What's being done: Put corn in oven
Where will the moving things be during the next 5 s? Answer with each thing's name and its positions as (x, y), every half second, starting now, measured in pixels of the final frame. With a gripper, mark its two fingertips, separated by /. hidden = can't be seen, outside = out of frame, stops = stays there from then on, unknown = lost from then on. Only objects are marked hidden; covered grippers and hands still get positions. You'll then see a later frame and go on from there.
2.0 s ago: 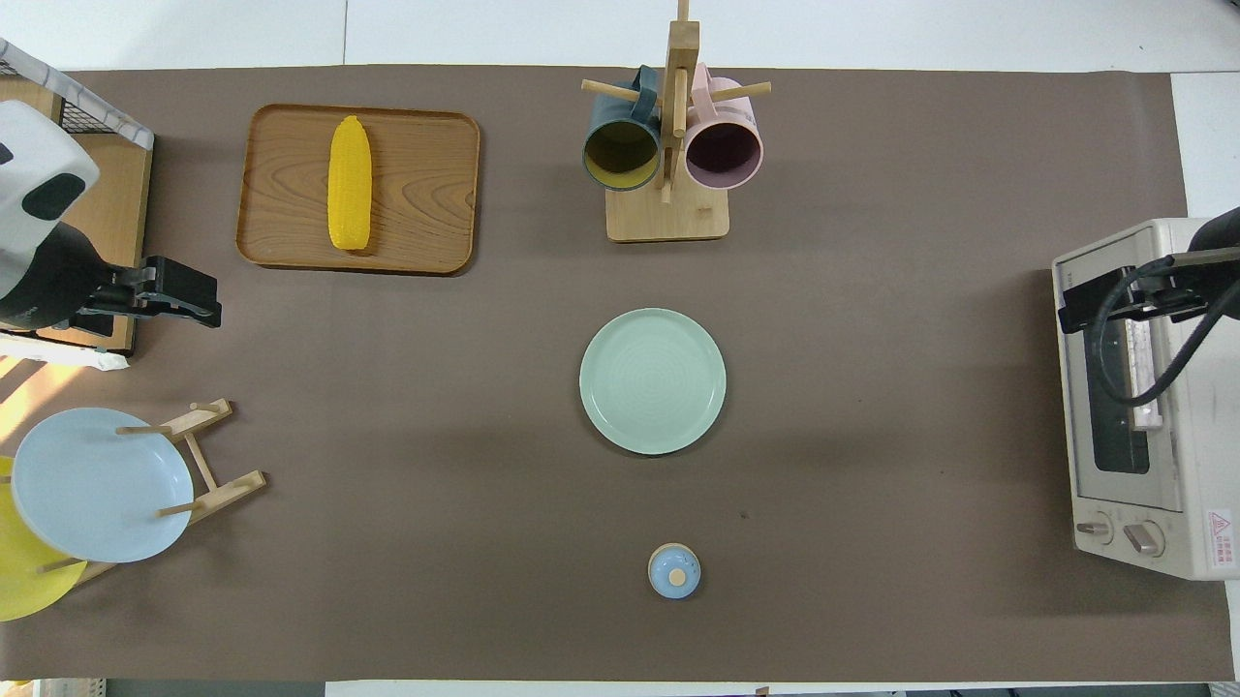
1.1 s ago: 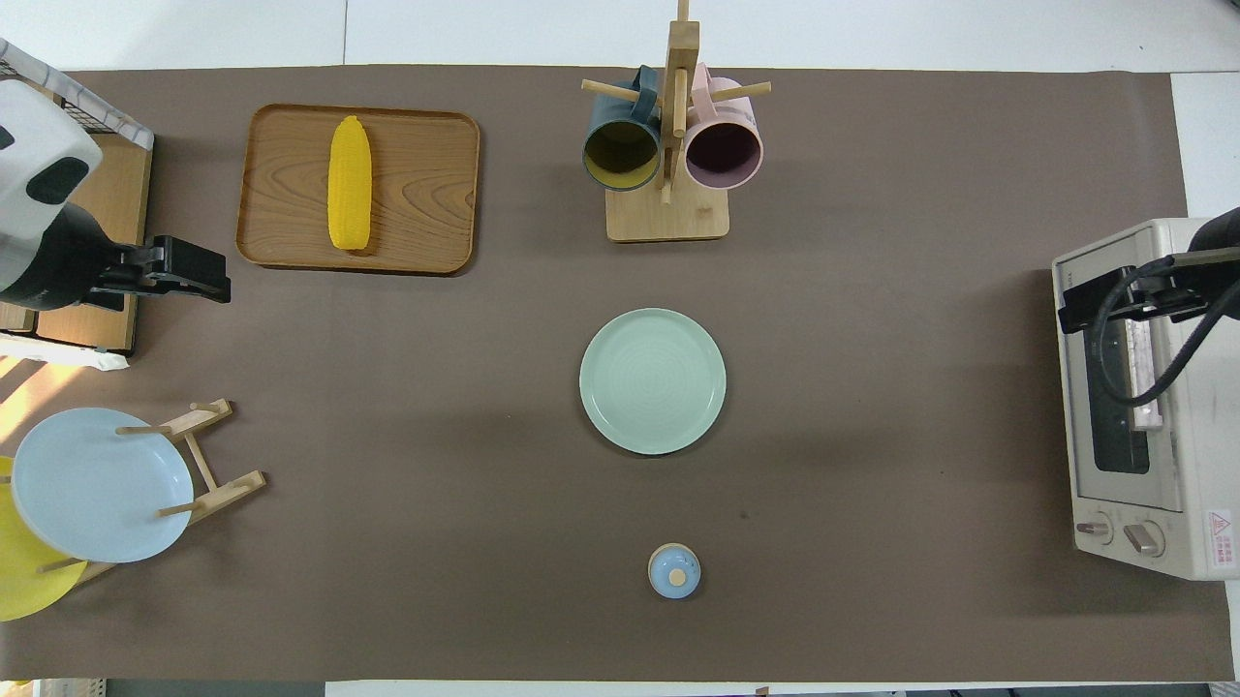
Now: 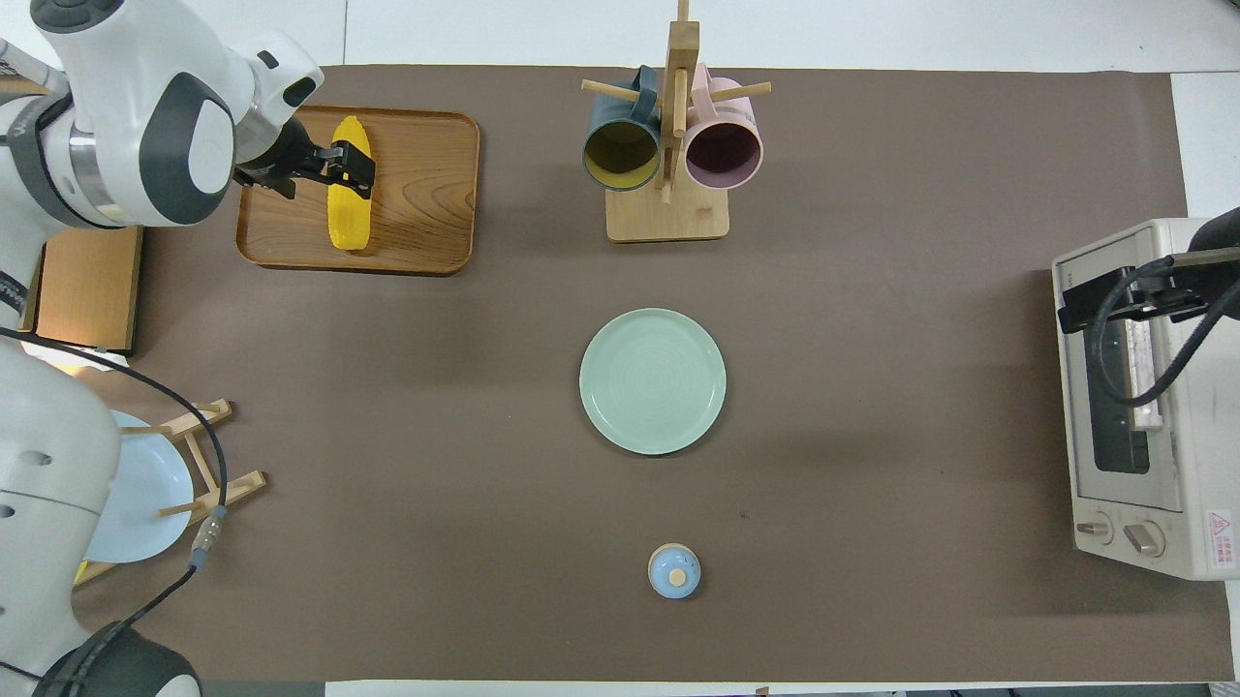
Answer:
yellow corn cob: (349, 182) (349, 182) (349, 182) (349, 182) (352, 182) (353, 192) (459, 261) (596, 360) (642, 377) (654, 379) (656, 379)
toaster oven door with glass window: (1118, 368) (1118, 368) (1118, 368) (1118, 368) (1118, 368) (1118, 368) (1118, 368) (1112, 368) (1068, 371) (1031, 375) (1014, 377)
robot's left gripper: (362, 187)/(292, 188) (360, 172)/(293, 169) (372, 181)/(307, 177) (369, 183)/(318, 179) (370, 185)/(332, 182) (356, 176)/(312, 180) (479, 252)/(432, 260) (618, 344)/(574, 347) (662, 370)/(621, 369) (671, 379)/(631, 376) (674, 375)/(605, 371)
robot's right gripper: (1172, 310)/(1070, 320) (1167, 306)/(1065, 316) (1152, 307)/(1063, 316) (1096, 339)/(1088, 340) (1128, 348)/(1127, 348) (1149, 360)/(1148, 360) (1150, 362)/(1149, 362) (1145, 362)/(1144, 362) (1052, 365)/(1051, 365) (979, 366)/(979, 366) (935, 371)/(934, 371)

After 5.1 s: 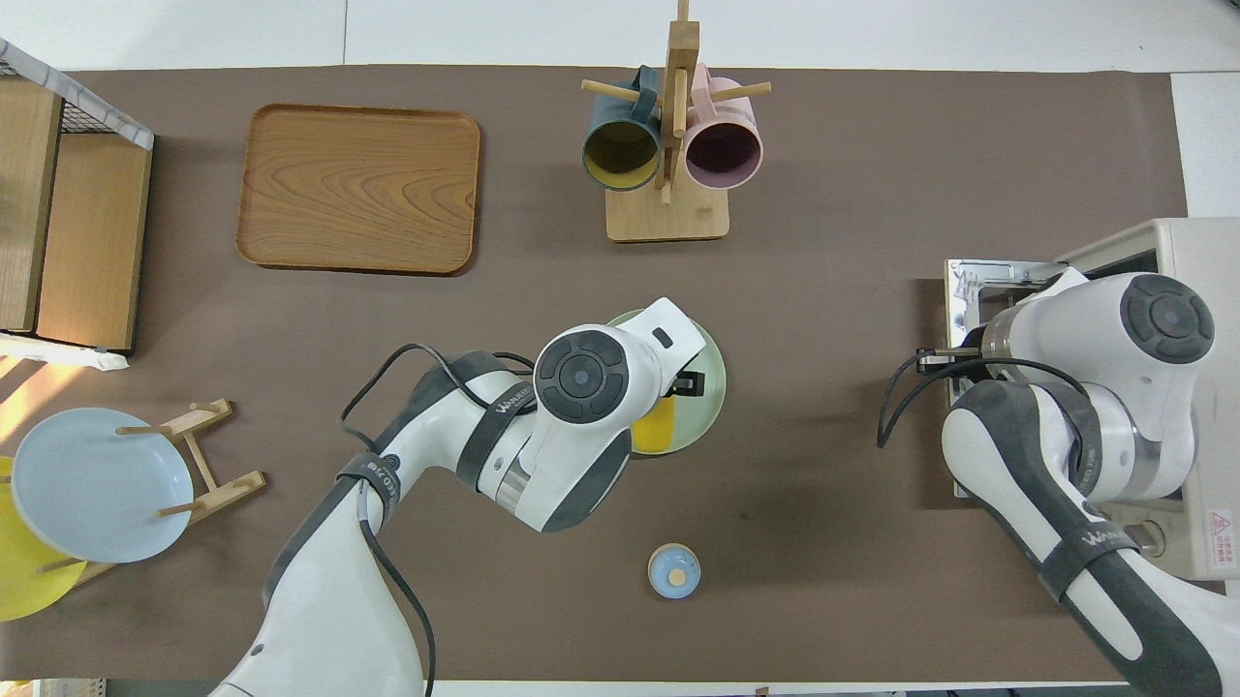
yellow corn cob: (657, 379) (657, 379) (657, 379) (657, 379) (657, 379) (657, 379) (692, 381) (775, 372) hidden hidden hidden
light green plate: (653, 381) (653, 381) (653, 381) (653, 381) (653, 381) (653, 381) (679, 383) (754, 374) hidden hidden hidden
robot's left gripper: (650, 358)/(580, 357) (463, 281)/(387, 292) (326, 256)/(243, 264) (264, 267)/(169, 272) (239, 309)/(140, 314) (232, 315)/(135, 313) (221, 313)/(123, 313) (228, 324)/(131, 324) (226, 324)/(128, 323) (213, 323)/(115, 324) (208, 322)/(110, 324)
robot's right gripper: (930, 372)/(929, 372) (923, 371)/(922, 371) (826, 352)/(816, 351) (669, 369)/(631, 369) (588, 378)/(547, 377) (595, 391)/(566, 390) (611, 389)/(608, 390) (692, 369)/(690, 369) (881, 372)/(878, 371) (1006, 370)/(1003, 370) (1039, 376)/(1037, 377)

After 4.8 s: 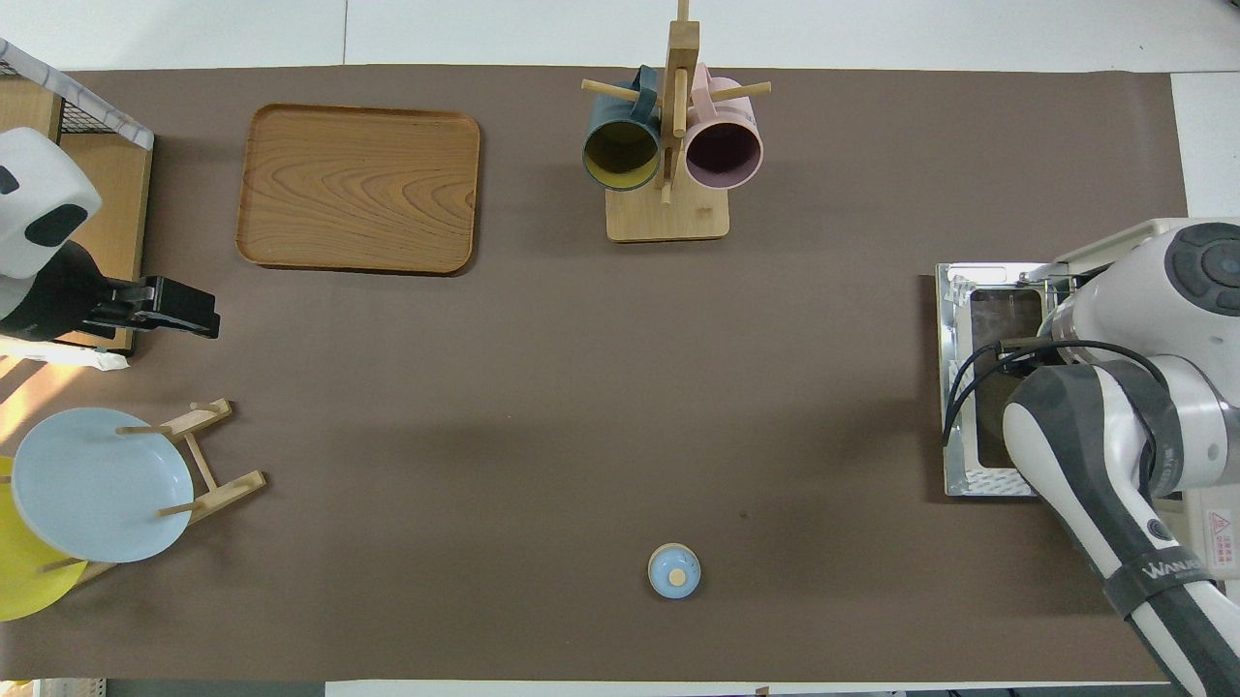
yellow corn cob: hidden hidden (1090, 376) (1087, 376) (1090, 379) (1108, 389) (1116, 393) (1116, 393) (1116, 393) (1131, 396) hidden
toaster oven door with glass window: (1004, 379) (1004, 379) (1004, 379) (1004, 379) (1004, 379) (1004, 379) (1004, 379) (1004, 379) (1004, 379) (1019, 376) (1084, 371)
robot's right gripper: (1034, 372)/(1032, 372) (1045, 379)/(1042, 379) (1053, 381)/(1033, 382) (1062, 377)/(1031, 378) (1036, 363)/(1012, 364) (910, 344)/(909, 344) (912, 361)/(912, 361) (923, 365)/(922, 365) (930, 363)/(930, 363) (956, 357)/(956, 357) (1070, 346)/(1069, 346)

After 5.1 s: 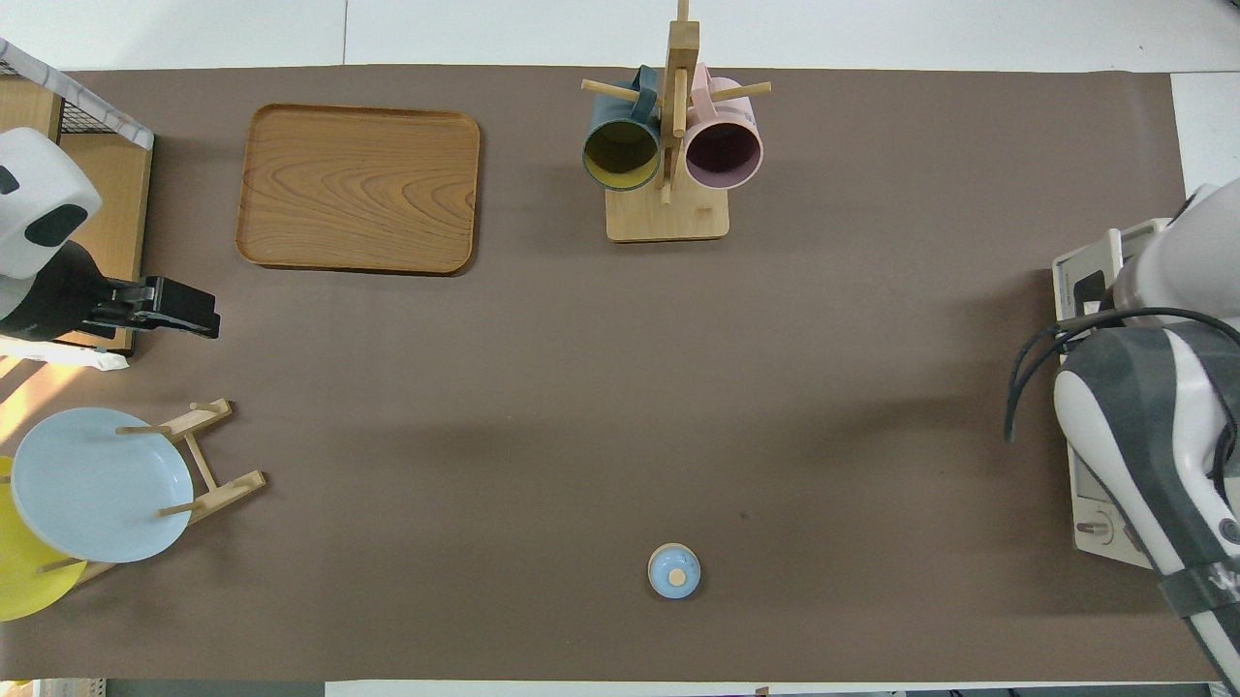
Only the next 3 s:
robot's right gripper: (1094, 345)/(1093, 345) (1148, 349)/(1143, 350) (1113, 322)/(1085, 327) (1100, 315)/(1005, 329) (1080, 299)/(980, 312) (1084, 301)/(984, 312) (1107, 299)/(1004, 308)

